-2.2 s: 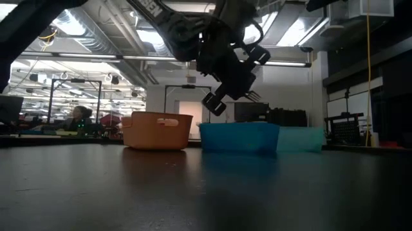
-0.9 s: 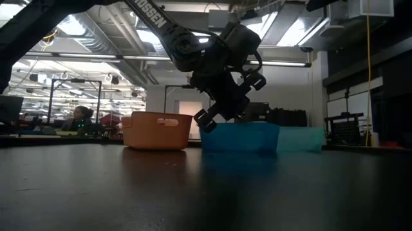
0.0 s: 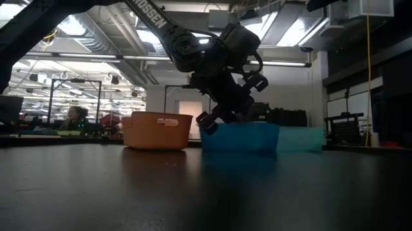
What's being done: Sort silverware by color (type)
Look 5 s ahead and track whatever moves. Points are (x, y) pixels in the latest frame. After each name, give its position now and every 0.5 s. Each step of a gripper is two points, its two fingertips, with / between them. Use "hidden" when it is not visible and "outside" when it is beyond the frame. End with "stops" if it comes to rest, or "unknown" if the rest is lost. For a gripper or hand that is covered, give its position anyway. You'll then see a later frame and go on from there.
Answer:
robot's left gripper: (239, 119)/(244, 115) (259, 97)/(260, 96) (301, 27)/(301, 27) outside outside outside outside outside (106, 31)/(106, 31) (111, 44)/(111, 44) (109, 61)/(109, 61)
robot's right gripper: (309, 8)/(308, 10) (313, 12)/(312, 14) (327, 23)/(326, 25) (340, 13)/(338, 17) outside outside (351, 4)/(348, 9) outside/(340, 1) (342, 8)/(338, 13) (327, 32)/(324, 36) (324, 83)/(321, 85)

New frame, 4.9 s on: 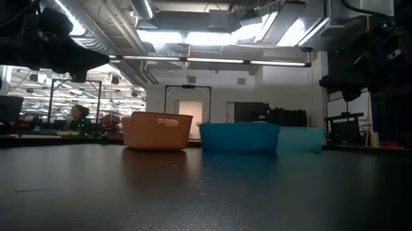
robot's right gripper: (324, 80)/(321, 83) (324, 87)/(321, 90) (324, 87)/(321, 90) (324, 80)/(322, 83) (324, 76)/(322, 79) (325, 73)/(322, 76) (327, 59)/(325, 63) stops

